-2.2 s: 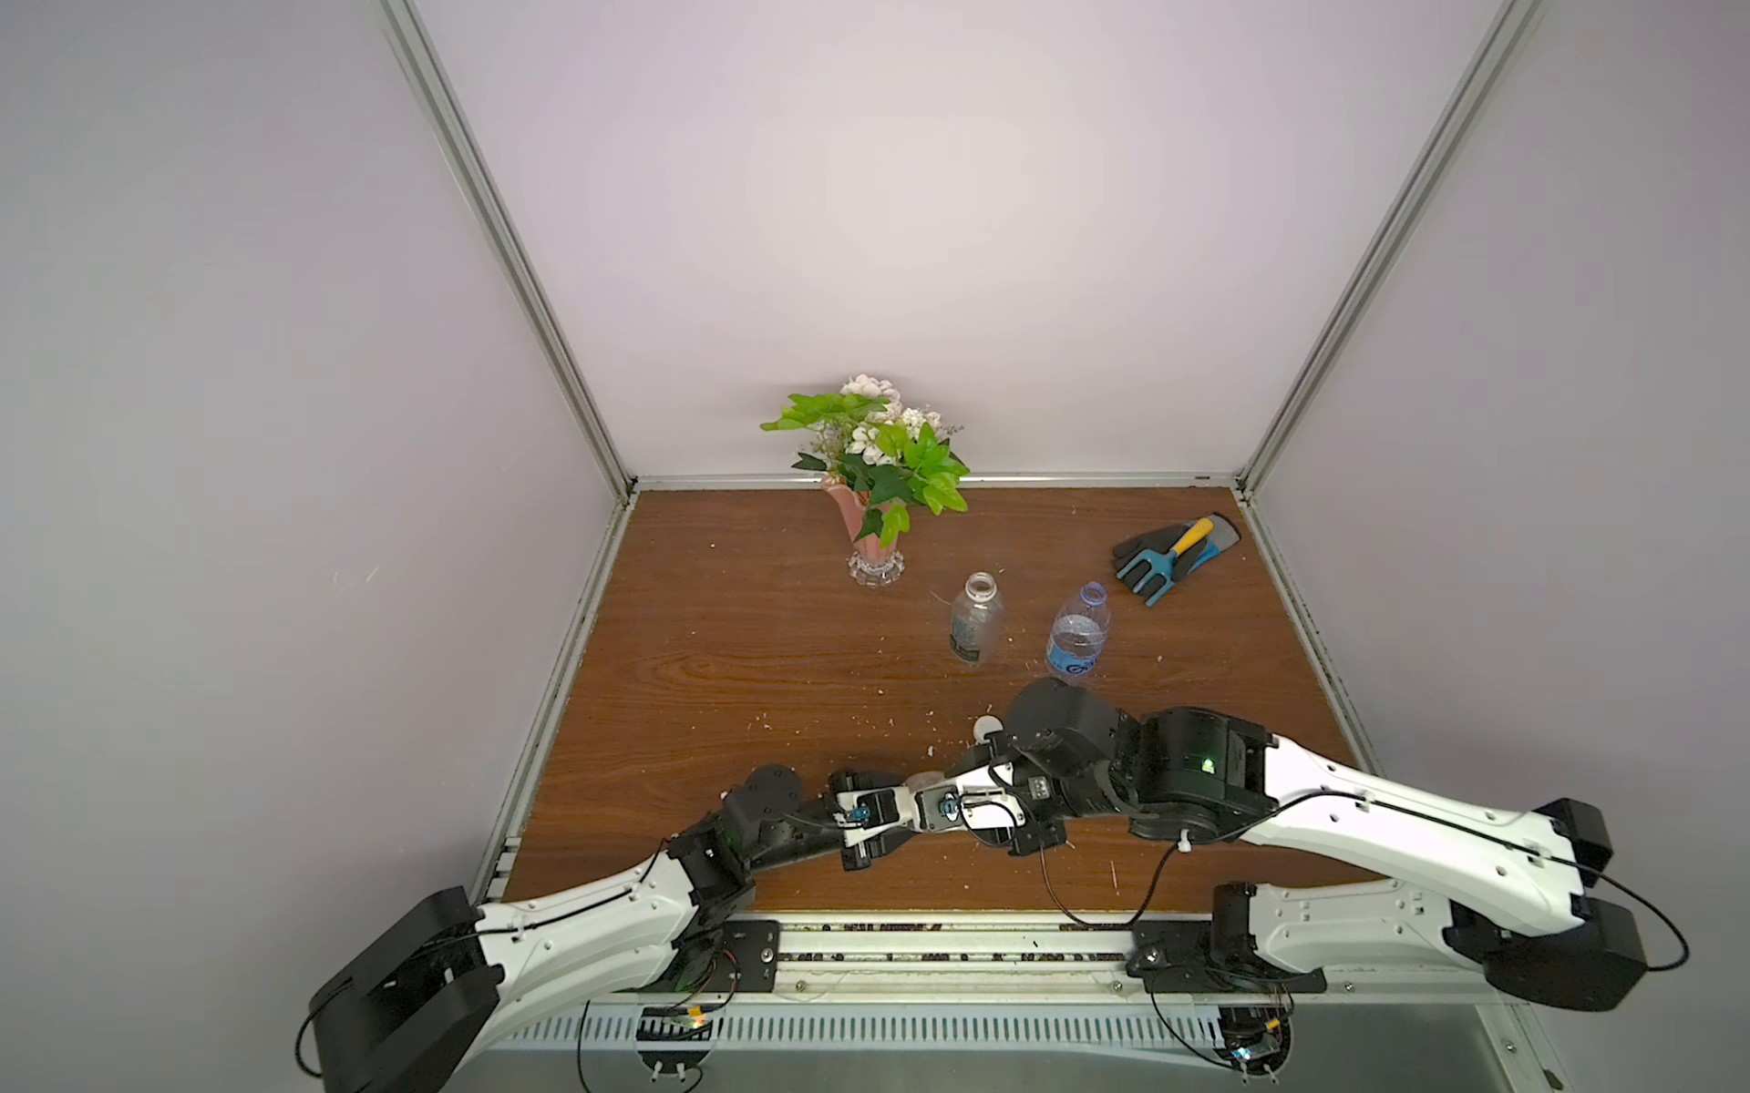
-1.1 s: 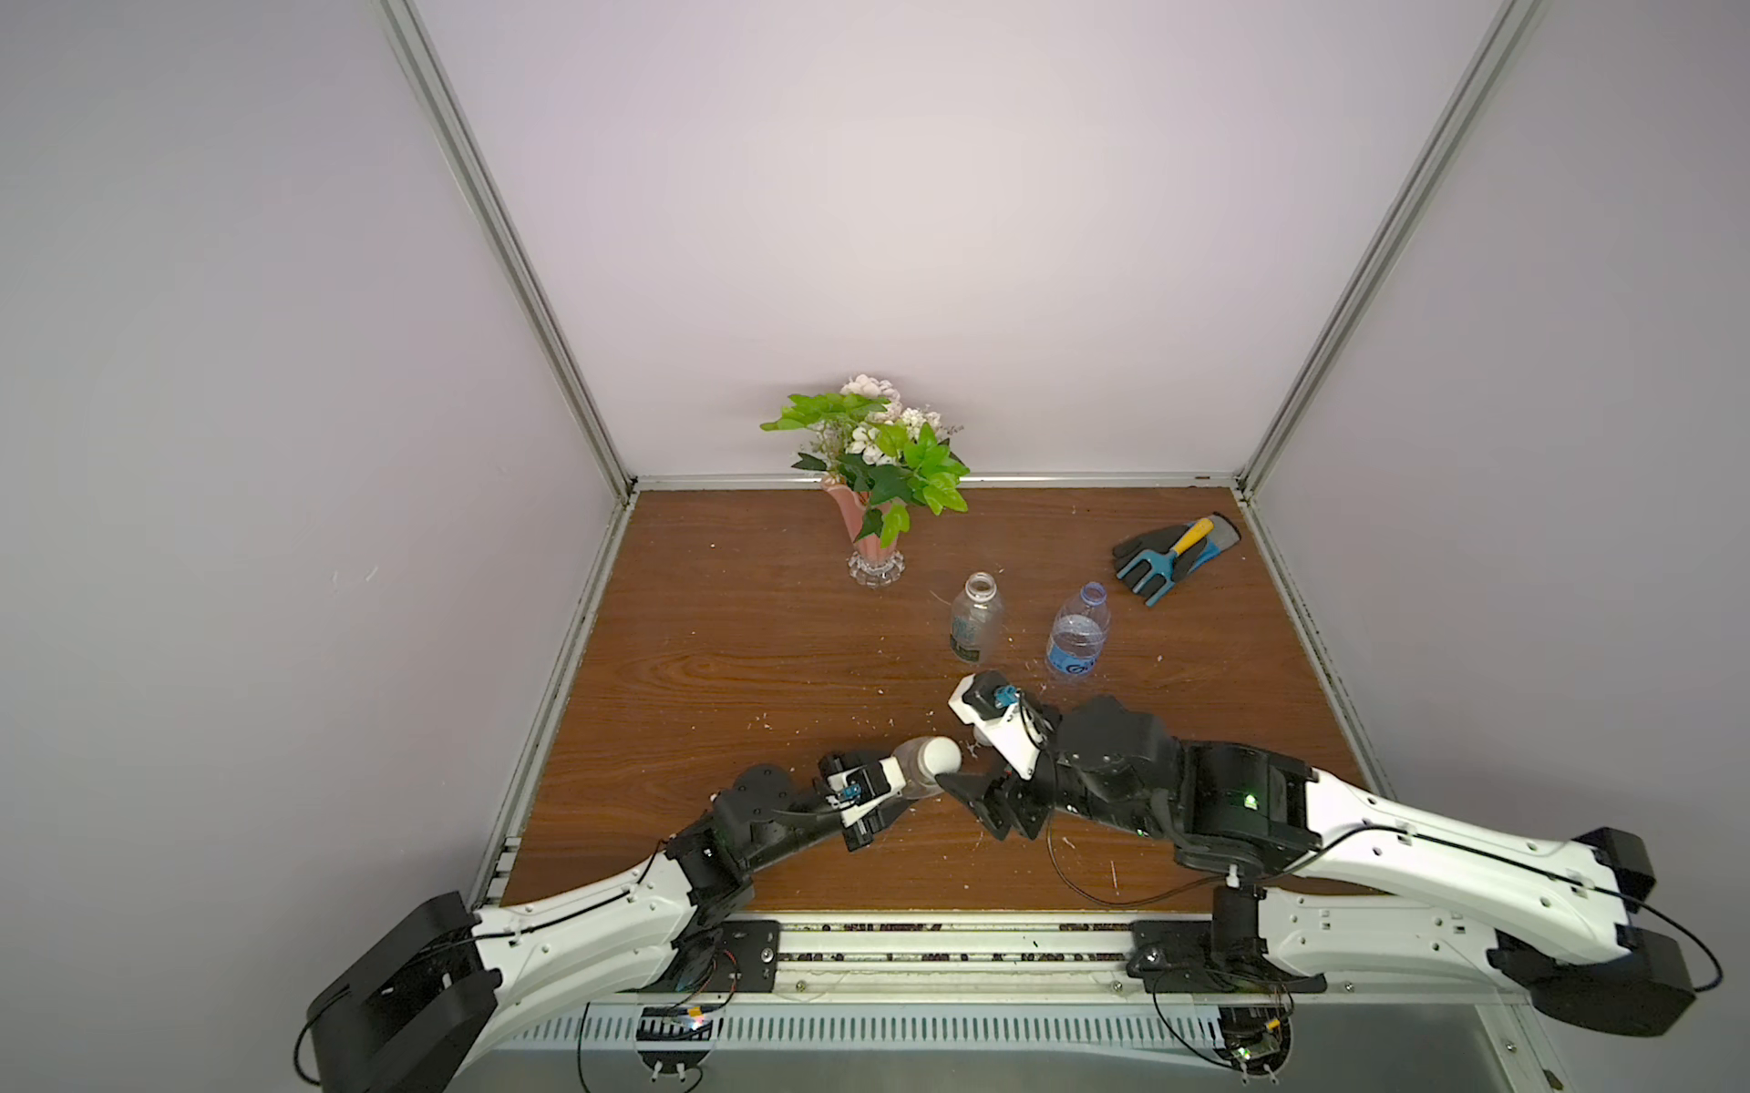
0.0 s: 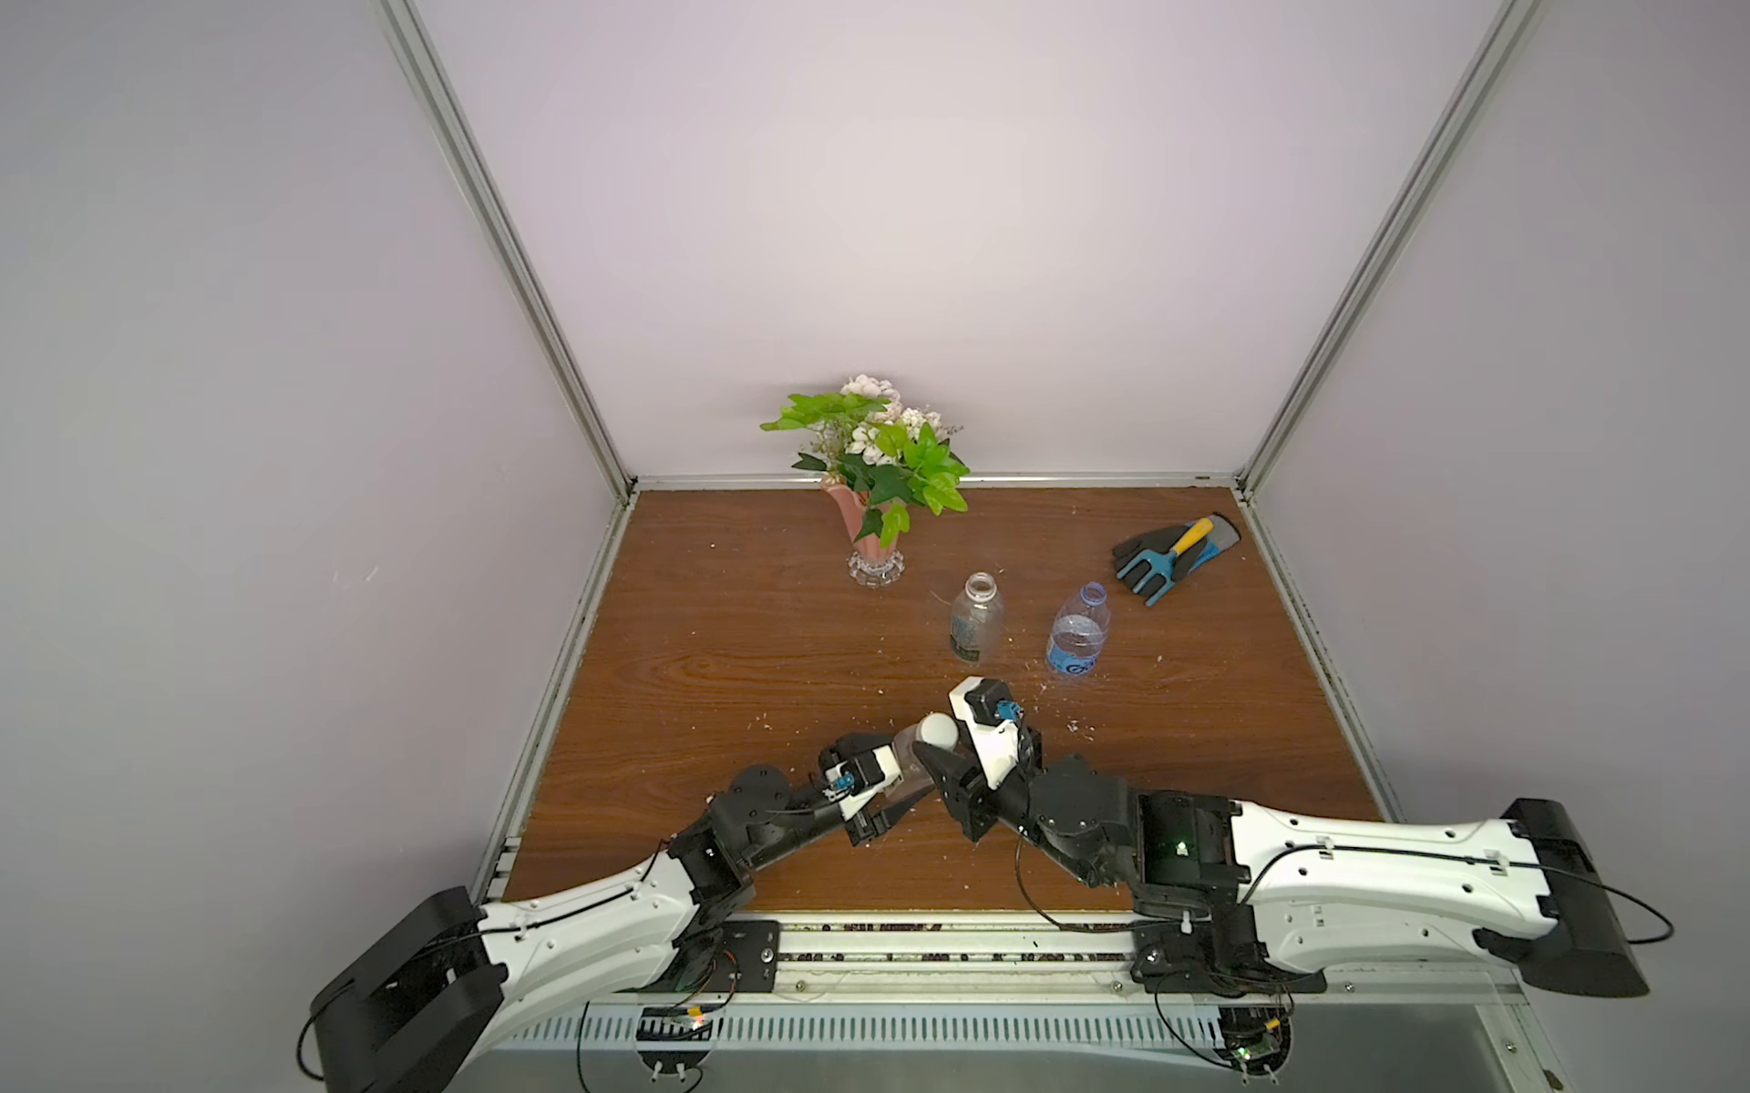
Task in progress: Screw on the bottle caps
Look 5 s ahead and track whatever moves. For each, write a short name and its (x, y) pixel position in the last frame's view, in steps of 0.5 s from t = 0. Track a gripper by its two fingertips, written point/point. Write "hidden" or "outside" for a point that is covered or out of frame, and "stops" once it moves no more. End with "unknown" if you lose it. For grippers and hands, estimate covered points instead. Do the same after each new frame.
clear bottle with green neck label: (916, 754) (902, 705) (846, 634) (797, 611) stops
white bottle cap: (938, 730) (916, 669) (870, 596) hidden hidden hidden hidden (798, 560) stops
robot's left gripper: (910, 739)/(932, 788) (866, 699)/(916, 762) (755, 686)/(825, 688) (746, 688)/(816, 686) (747, 690)/(817, 687) (750, 691)/(820, 689) (757, 691)/(826, 692) (785, 693)/(852, 703) (810, 687)/(875, 703) stops
robot's right gripper: (918, 743)/(943, 721) (899, 677)/(927, 664) (833, 598)/(861, 588) (771, 574)/(797, 563) (779, 567)/(806, 558) (779, 573)/(822, 558) (757, 562)/(817, 541) (892, 600)/(957, 571) (952, 583)/(1002, 568) (955, 578)/(996, 566) (960, 583)/(989, 574)

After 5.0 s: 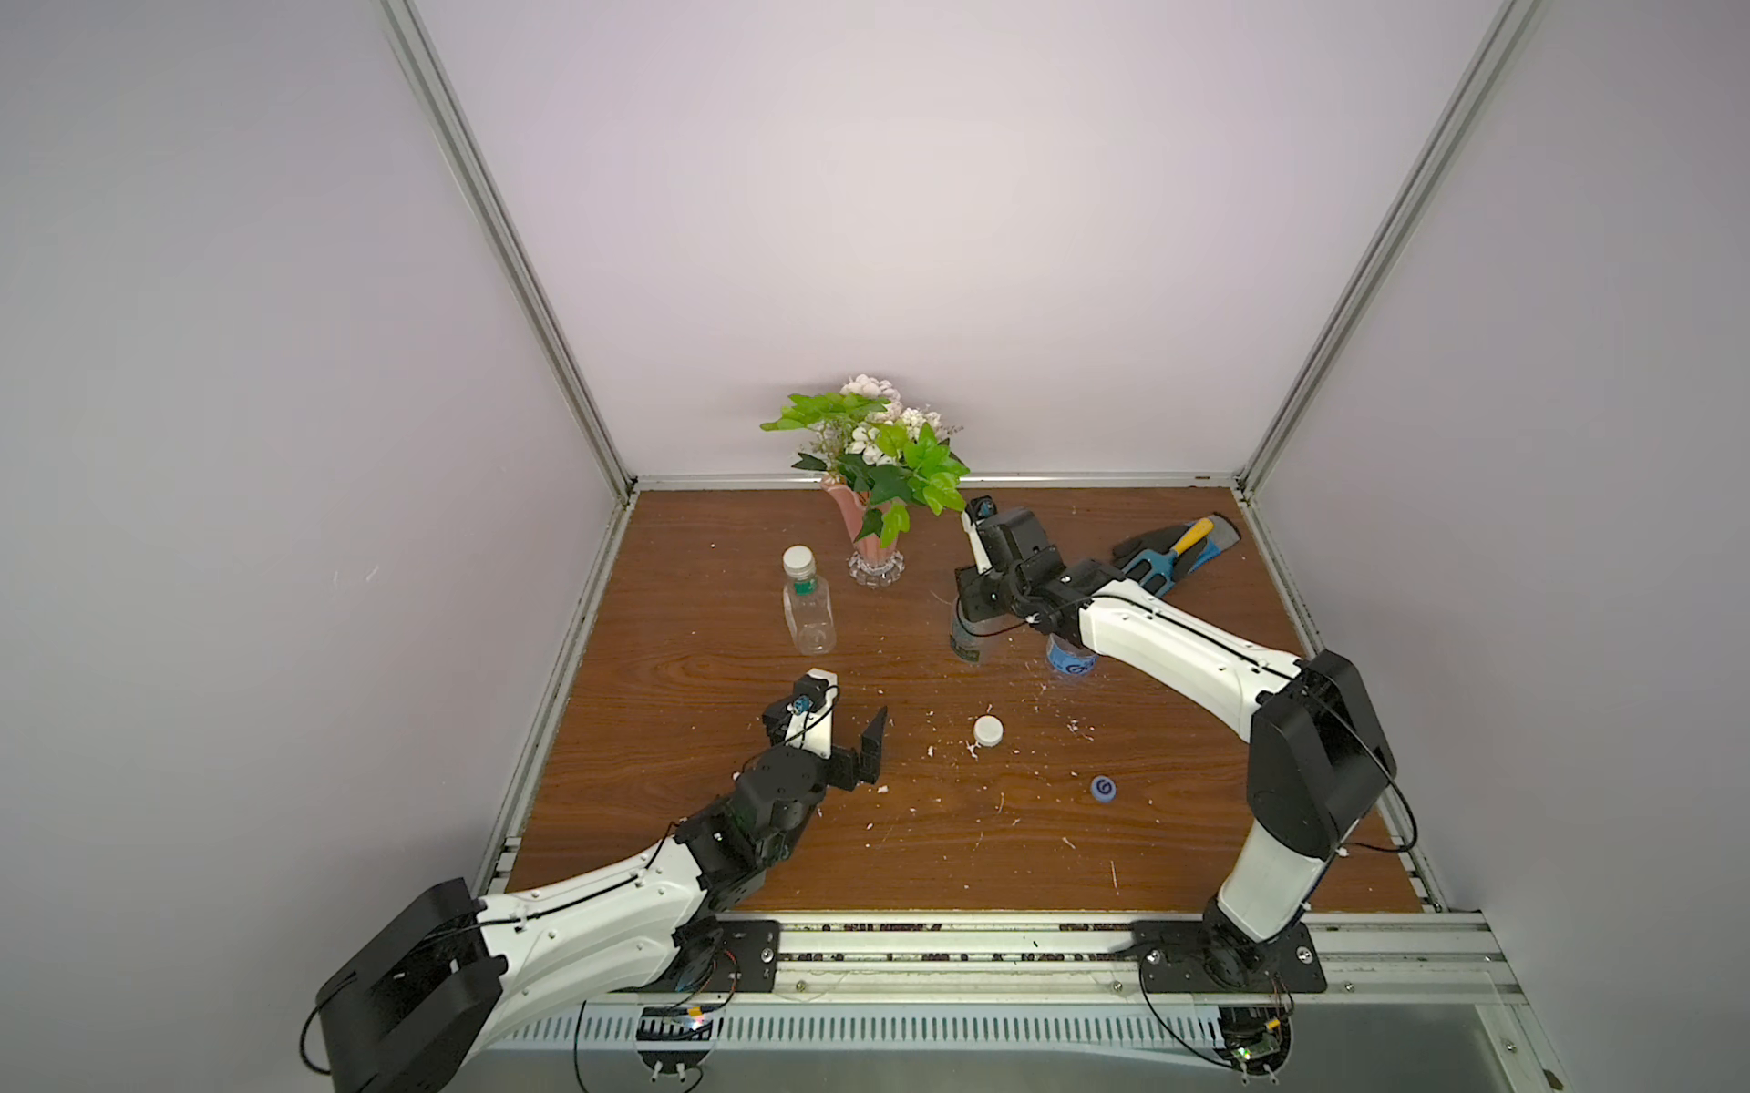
clear wide-mouth bottle: (974, 618) (965, 637) (928, 700) (916, 721) stops
white bottle cap: (987, 730) (987, 730) (987, 730) (987, 730) (987, 730) hidden hidden hidden hidden hidden (979, 634)
robot's left gripper: (819, 689)/(884, 707) (825, 690)/(889, 711) (831, 688)/(893, 717) (832, 694)/(892, 727) (849, 701)/(905, 741) (850, 702)/(907, 743) stops
robot's right gripper: (960, 583)/(989, 574) (954, 600)/(976, 591) (901, 691)/(919, 672) (893, 706)/(923, 668) (919, 667)/(966, 626) (964, 725)/(1008, 704) (969, 733)/(1006, 717) (969, 733)/(1000, 720) (976, 731)/(999, 721) (974, 703)/(997, 693) (970, 642)/(994, 630)

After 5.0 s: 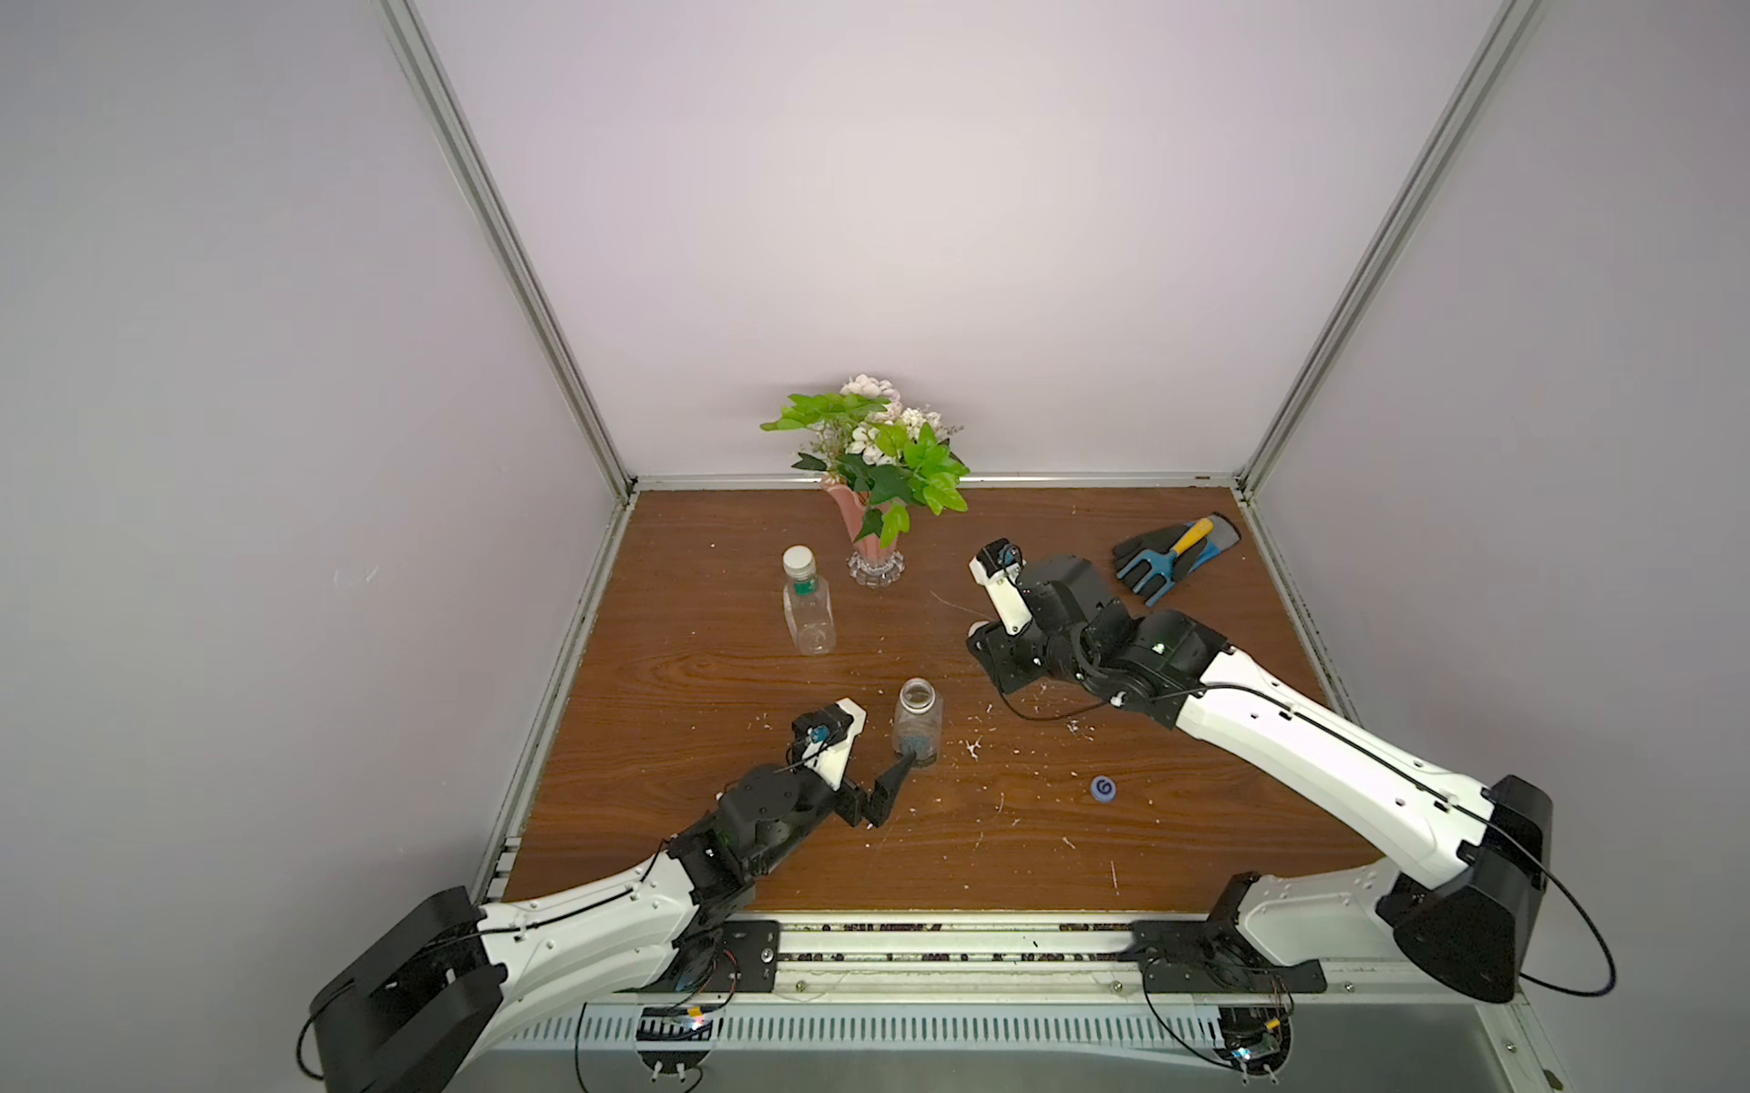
white bottle cap: (979, 634) (946, 637) (929, 664) (918, 684) (916, 689) hidden hidden hidden hidden hidden hidden
robot's right gripper: (970, 642)/(994, 630) (937, 647)/(959, 632) (915, 678)/(935, 661) (909, 694)/(928, 676) stops

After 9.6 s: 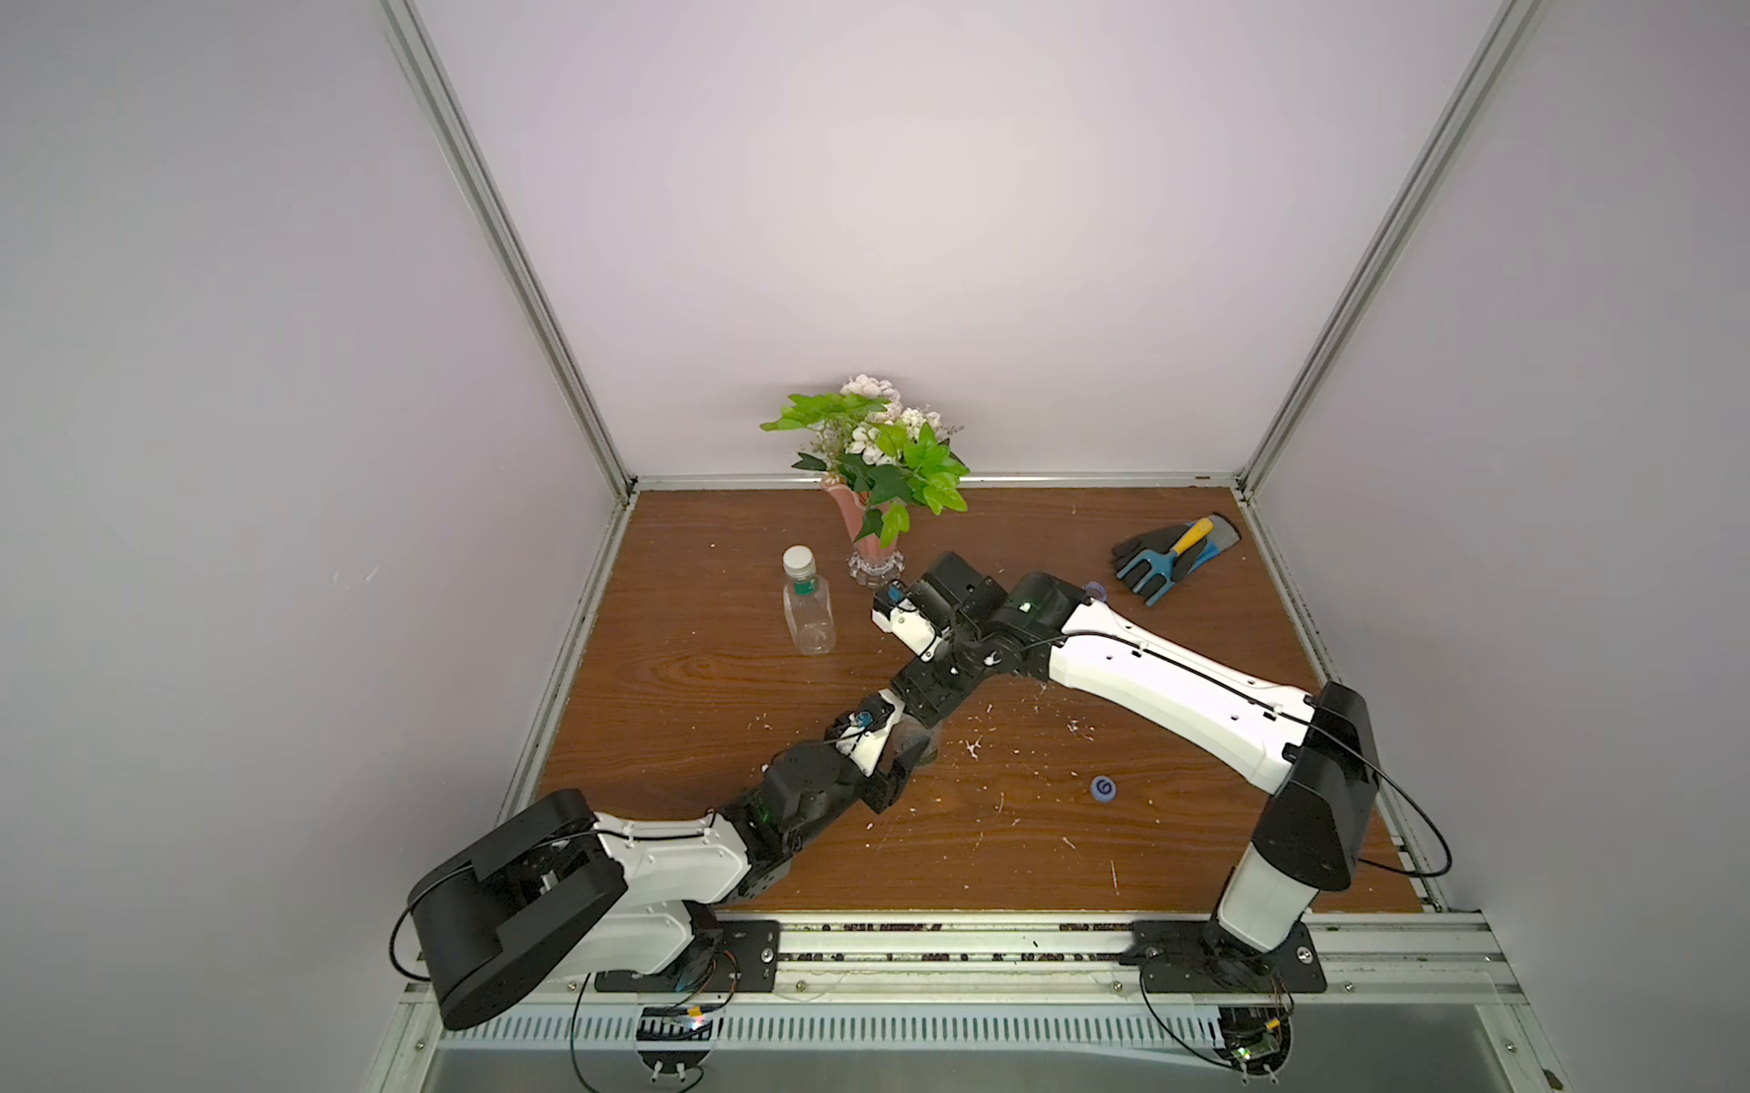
robot's right gripper: (899, 704)/(936, 670) (900, 698)/(938, 664) (913, 674)/(953, 642) (911, 684)/(950, 653) (909, 685)/(948, 654) (906, 683)/(943, 654) (910, 684)/(948, 655) (904, 667)/(942, 638) (906, 678)/(942, 651) (906, 672)/(943, 645) (917, 687)/(954, 660)

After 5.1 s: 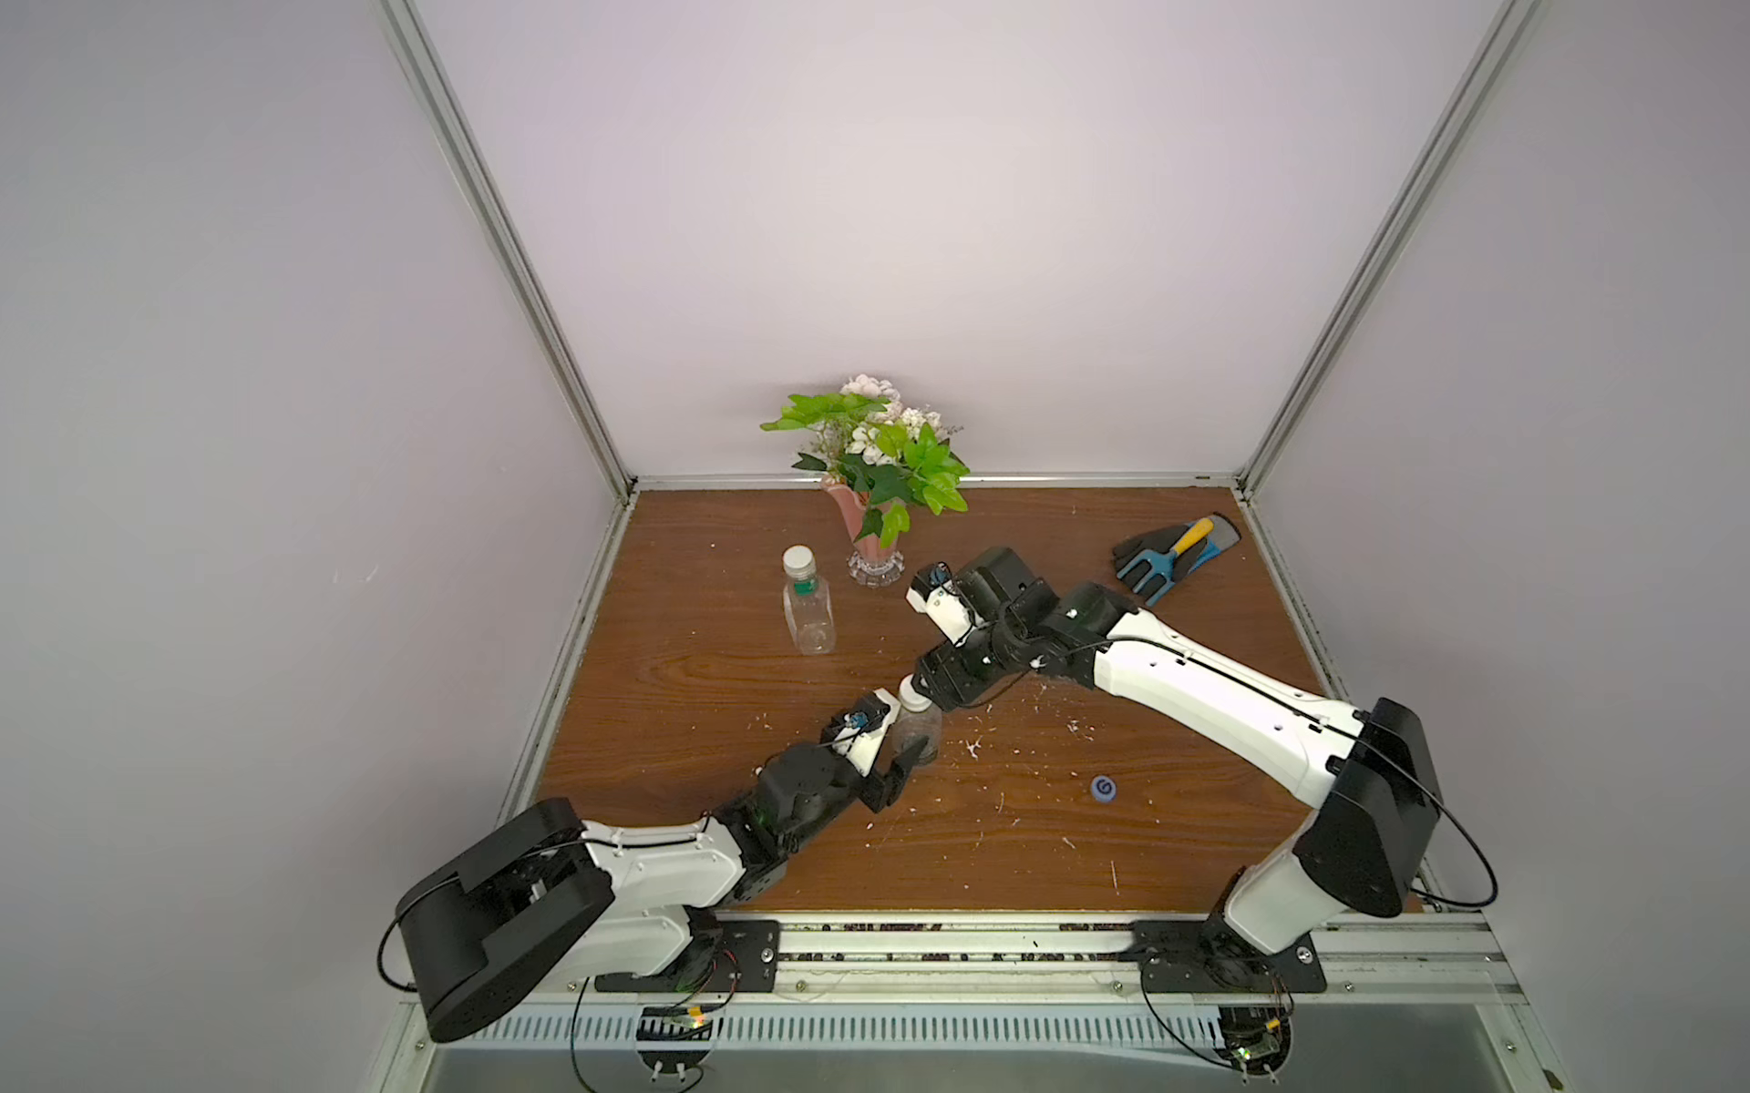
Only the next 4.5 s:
robot's left gripper: (891, 708)/(926, 738) (890, 707)/(928, 742) (886, 719)/(928, 766) (883, 723)/(925, 772) (880, 725)/(922, 775) (880, 725)/(922, 775) (880, 726)/(922, 776) (879, 727)/(922, 778) (884, 713)/(929, 772) (910, 697)/(945, 762)
robot's right gripper: (917, 684)/(955, 658) (911, 678)/(945, 645) (924, 709)/(929, 660) (913, 721)/(904, 676) (910, 714)/(901, 668) (909, 711)/(902, 670) (913, 710)/(906, 675) (911, 707)/(906, 678) (927, 718)/(920, 688) (939, 728)/(930, 698)

